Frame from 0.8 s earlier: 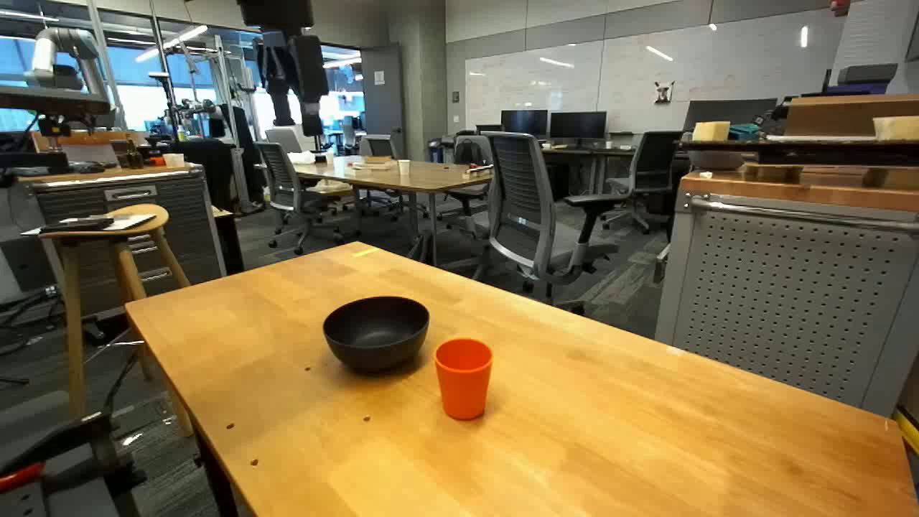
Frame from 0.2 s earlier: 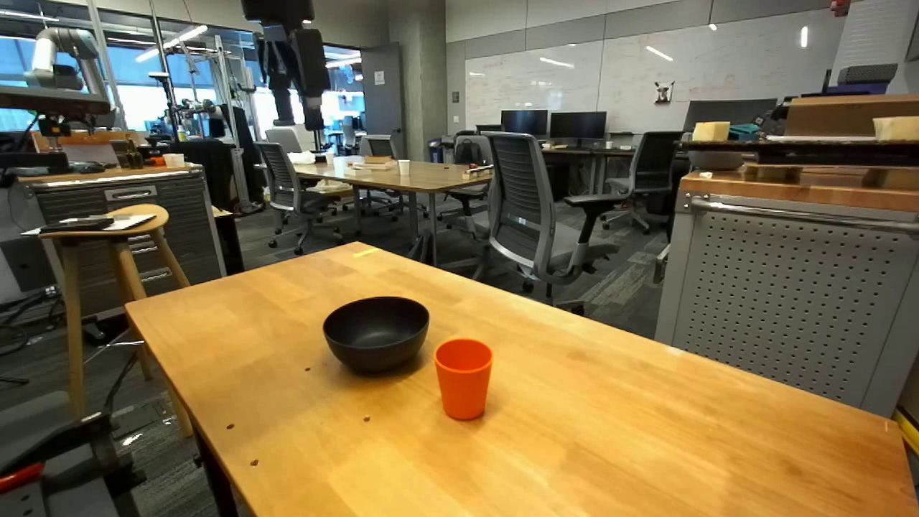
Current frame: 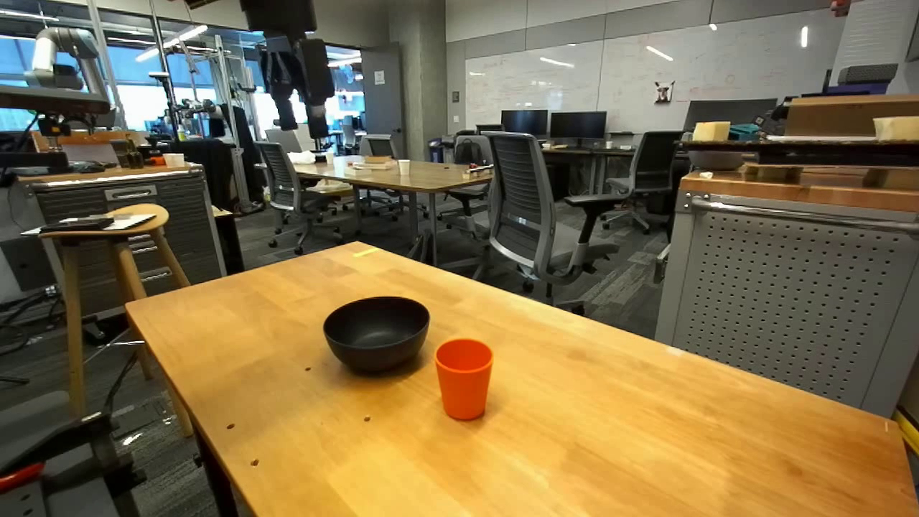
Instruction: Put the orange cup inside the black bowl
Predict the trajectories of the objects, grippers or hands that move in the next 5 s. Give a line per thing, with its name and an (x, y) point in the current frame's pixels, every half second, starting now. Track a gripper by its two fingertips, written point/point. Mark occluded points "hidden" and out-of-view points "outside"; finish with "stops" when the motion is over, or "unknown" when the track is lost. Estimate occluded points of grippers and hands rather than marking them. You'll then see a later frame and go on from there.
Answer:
orange cup: (464, 379) (464, 379) (464, 379) (464, 379) (464, 379) (473, 377) (476, 374) (471, 370) (451, 357) (422, 339) (394, 321)
gripper: (320, 136)/(292, 130) (408, 190)/(376, 184) (470, 285)/(439, 264) (463, 361)/(441, 327) (497, 386)/(473, 348) (499, 408)/(484, 383) (476, 397)/(474, 391) (469, 377)/(468, 373) (489, 322)/(488, 319) (445, 246)/(444, 244) (395, 297)/(395, 295)

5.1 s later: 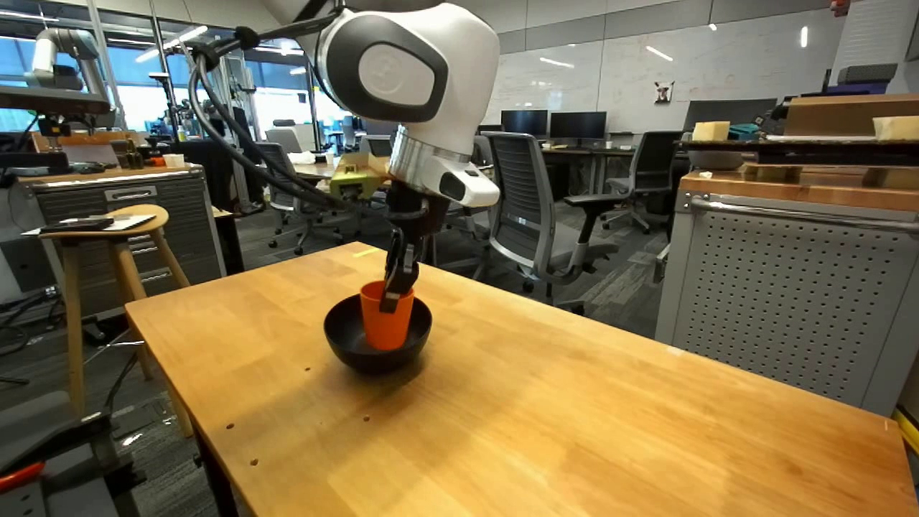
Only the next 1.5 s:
orange cup: (386, 316) (380, 324) (374, 331) (369, 337)
gripper: (387, 313)/(387, 311) (370, 329)/(371, 327) (369, 327)/(369, 319) (388, 284)/(385, 258)

